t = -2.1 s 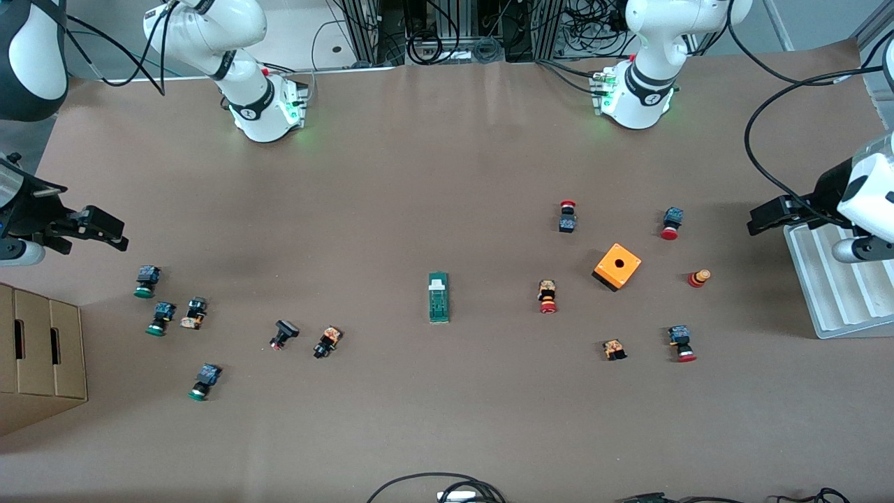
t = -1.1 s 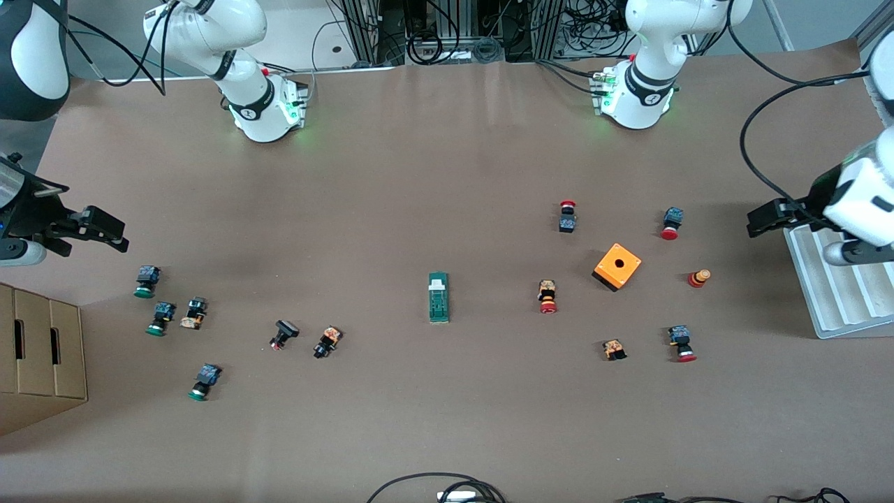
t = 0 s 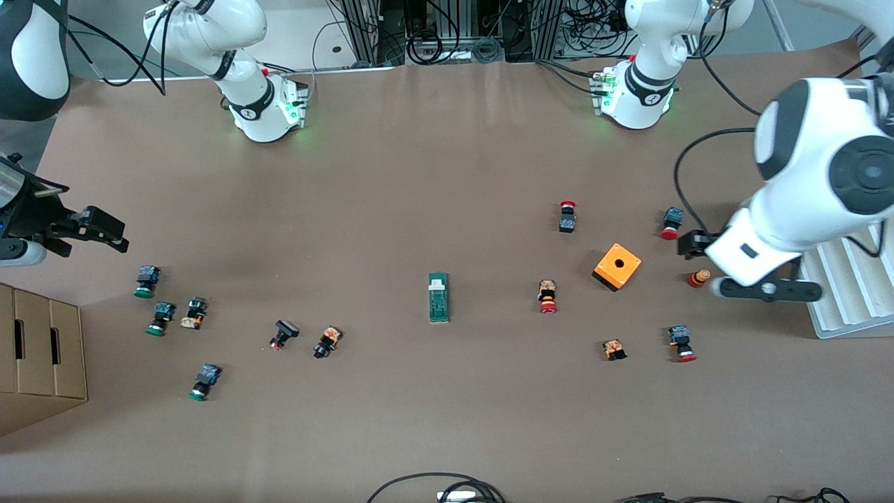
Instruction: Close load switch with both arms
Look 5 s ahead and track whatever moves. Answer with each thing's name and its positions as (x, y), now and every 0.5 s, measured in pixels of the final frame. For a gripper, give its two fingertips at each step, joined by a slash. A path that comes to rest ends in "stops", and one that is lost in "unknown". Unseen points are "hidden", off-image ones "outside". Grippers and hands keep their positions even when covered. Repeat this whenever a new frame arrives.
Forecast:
robot's left gripper: (690, 254)/(745, 256) (610, 250)/(662, 255) (563, 251)/(612, 252) (503, 248)/(549, 245) (473, 260)/(518, 256) (449, 272)/(491, 265) (433, 279)/(474, 271) (431, 281)/(470, 273) (419, 277)/(458, 271) (417, 277)/(455, 273) (421, 284)/(458, 279)
robot's right gripper: (73, 252)/(125, 248) (73, 252)/(125, 248) (73, 252)/(125, 248) (73, 252)/(125, 248) (73, 252)/(125, 248) (73, 252)/(125, 248) (73, 252)/(125, 248) (73, 252)/(125, 248) (73, 252)/(125, 248) (77, 254)/(129, 250) (92, 257)/(143, 252)

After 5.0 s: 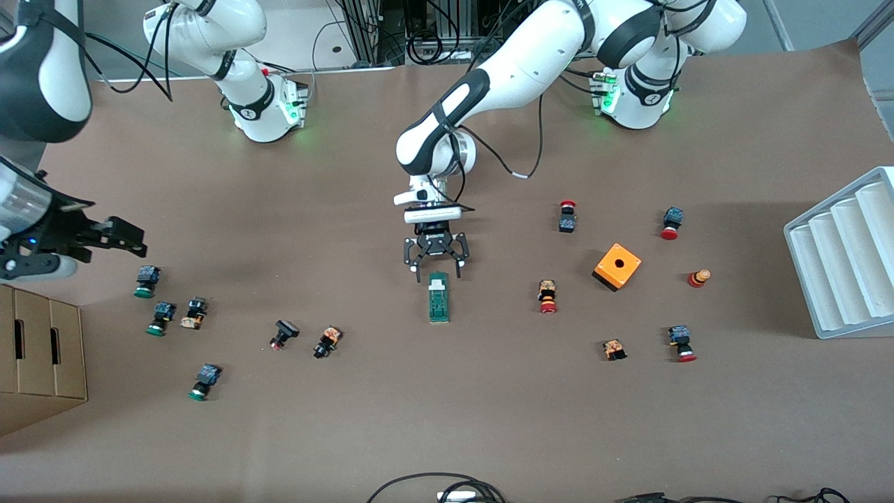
robot's right gripper: (93, 257)/(144, 253) (132, 268)/(177, 262) (170, 279)/(212, 275) (231, 286)/(271, 289) (308, 286)/(343, 301) (372, 281)/(397, 306) (416, 271)/(432, 301) (433, 265)/(443, 296) (437, 267)/(445, 295) (439, 272)/(445, 297) (439, 277)/(445, 298)

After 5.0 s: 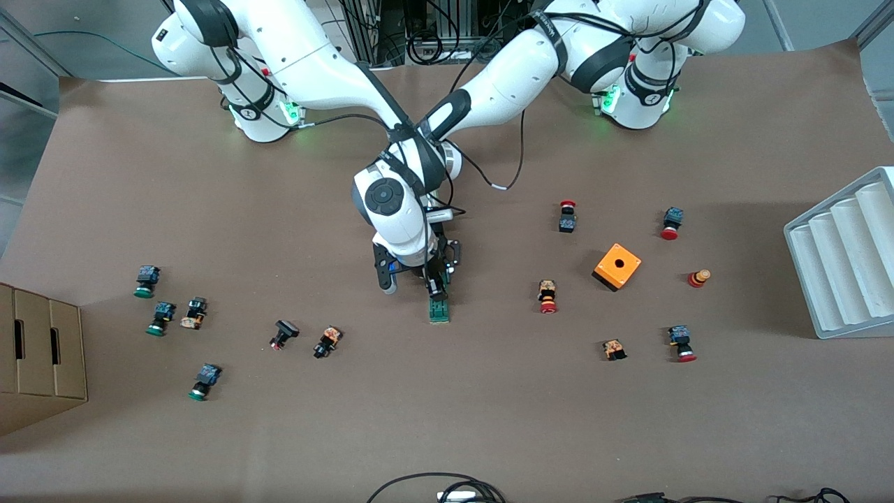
white lever of green load switch: hidden hidden hidden (435, 286) (433, 289) (431, 292) (430, 298) (431, 306) (433, 313) stops
robot's right gripper: (439, 277)/(445, 298) (440, 280)/(444, 297) (442, 280)/(445, 293) (441, 281)/(444, 293) (439, 289)/(441, 300) (439, 292)/(440, 298) (438, 298)/(439, 304) (440, 306)/(441, 312) (438, 315)/(439, 321) (439, 317)/(440, 324) (435, 316)/(437, 330)

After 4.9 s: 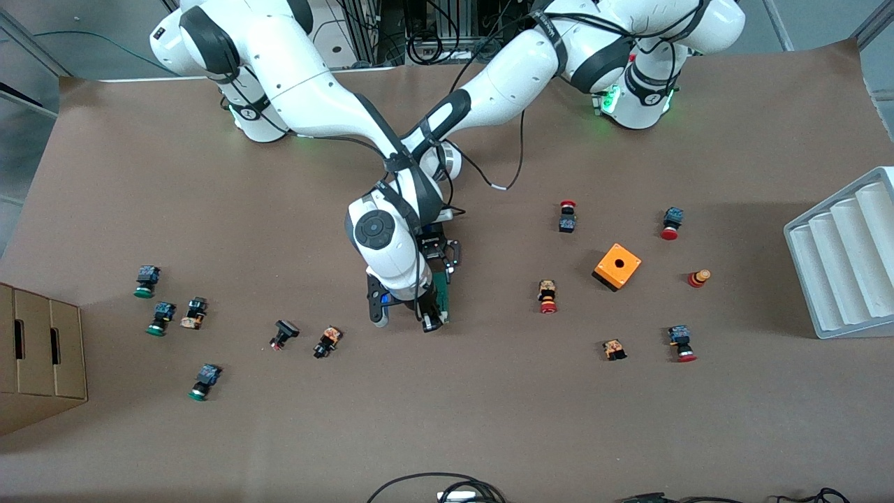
robot's left gripper: (430, 289)/(448, 285) (430, 289)/(448, 285) (425, 287)/(449, 282) (417, 283)/(452, 277) (412, 280)/(447, 272) (407, 270)/(442, 261) (395, 250)/(434, 239) (393, 235)/(435, 224) (400, 227)/(446, 216) (416, 229)/(462, 219) (434, 221)/(485, 212)
robot's right gripper: (438, 317)/(439, 326) (416, 305)/(424, 338) (329, 280)/(352, 313) (200, 257)/(236, 268) (112, 245)/(157, 242) (109, 240)/(155, 235) (106, 245)/(152, 237) (105, 248)/(152, 238) stops

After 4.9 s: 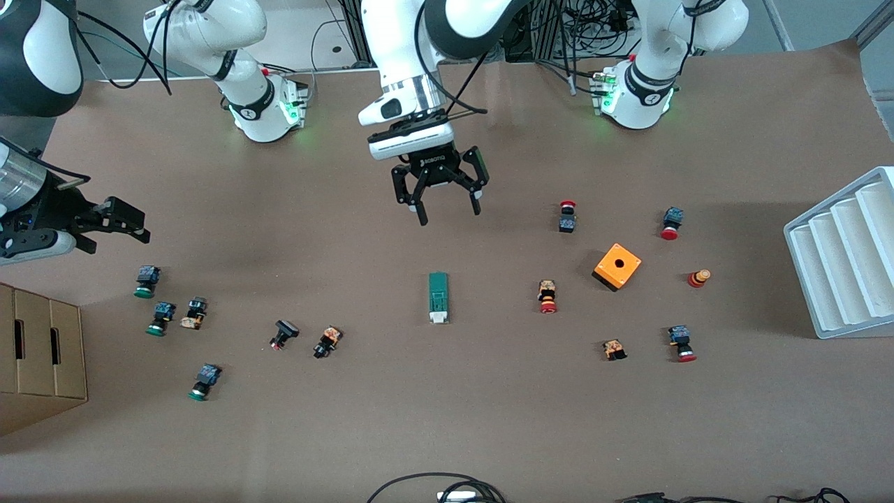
robot's left gripper: (428, 226)/(477, 216) (460, 213)/(517, 206) (500, 214)/(563, 214) (557, 227)/(621, 228) (622, 235)/(687, 233) (706, 233)/(770, 228) (793, 188)/(855, 180) (817, 169)/(877, 159) (799, 179)/(857, 170) (795, 211)/(852, 203) (796, 209)/(853, 204)

